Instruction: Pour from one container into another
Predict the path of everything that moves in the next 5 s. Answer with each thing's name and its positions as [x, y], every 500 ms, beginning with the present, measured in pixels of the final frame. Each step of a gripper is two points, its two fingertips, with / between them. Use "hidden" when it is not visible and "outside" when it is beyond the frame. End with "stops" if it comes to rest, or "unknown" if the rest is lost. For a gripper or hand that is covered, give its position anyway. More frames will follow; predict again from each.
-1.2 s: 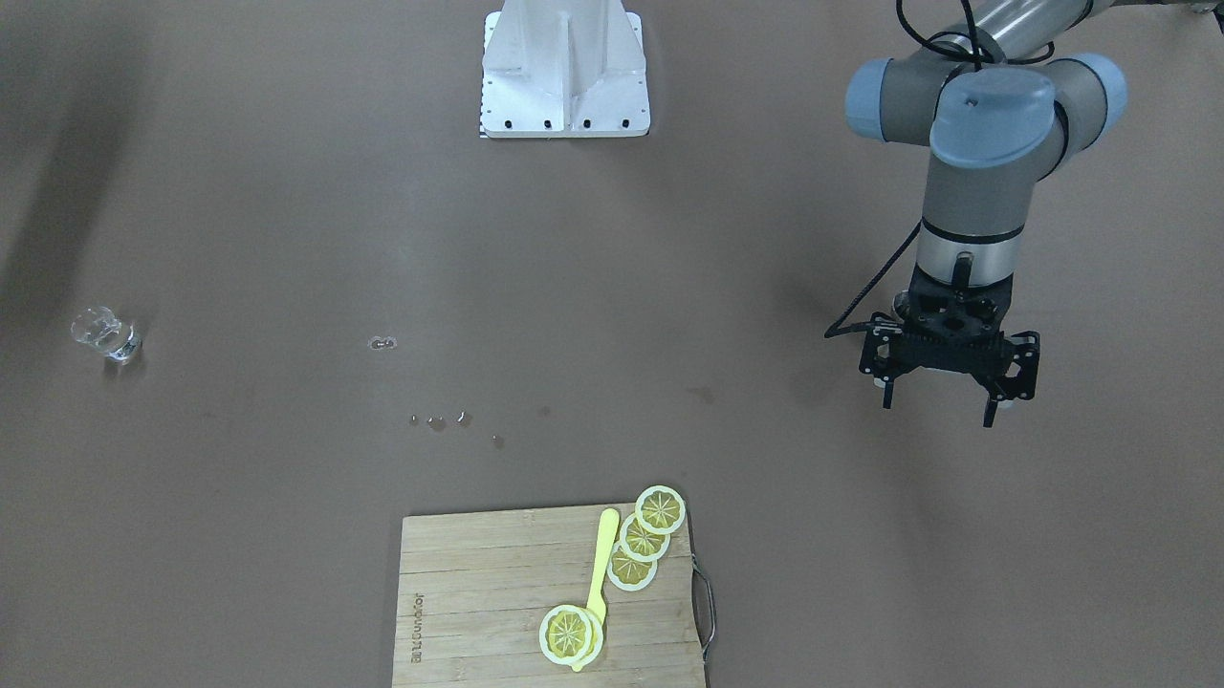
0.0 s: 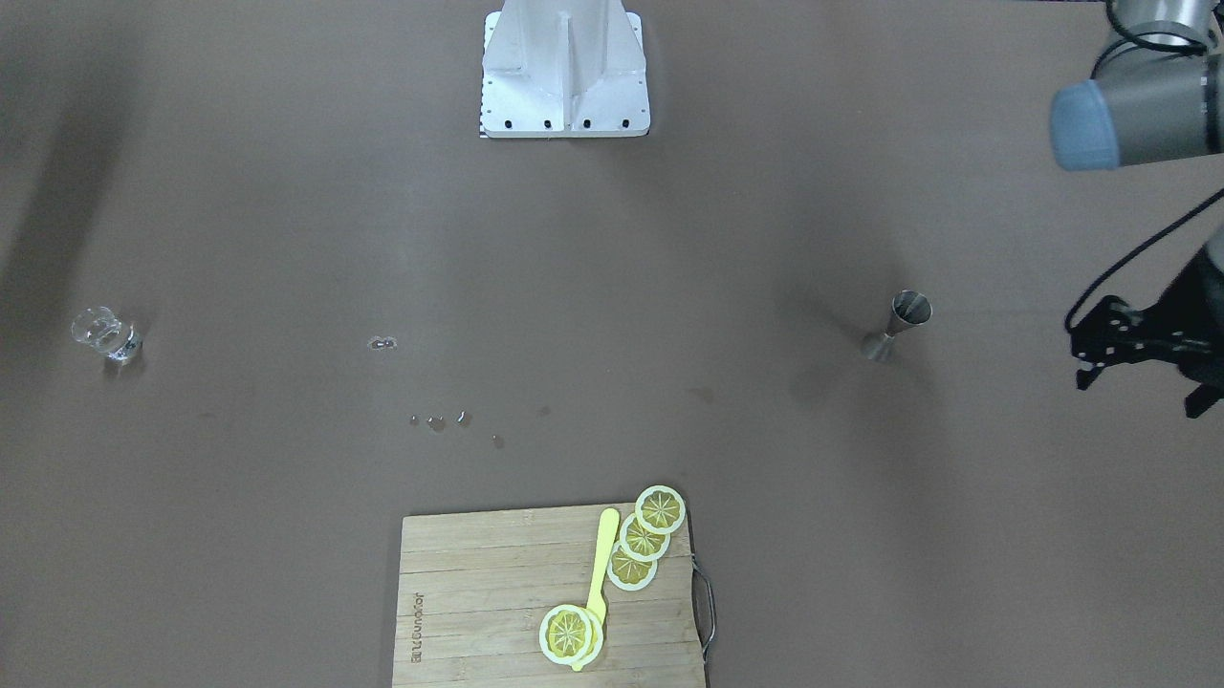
robot's left gripper: [1211, 403]/[1111, 377] outside outside outside outside stops

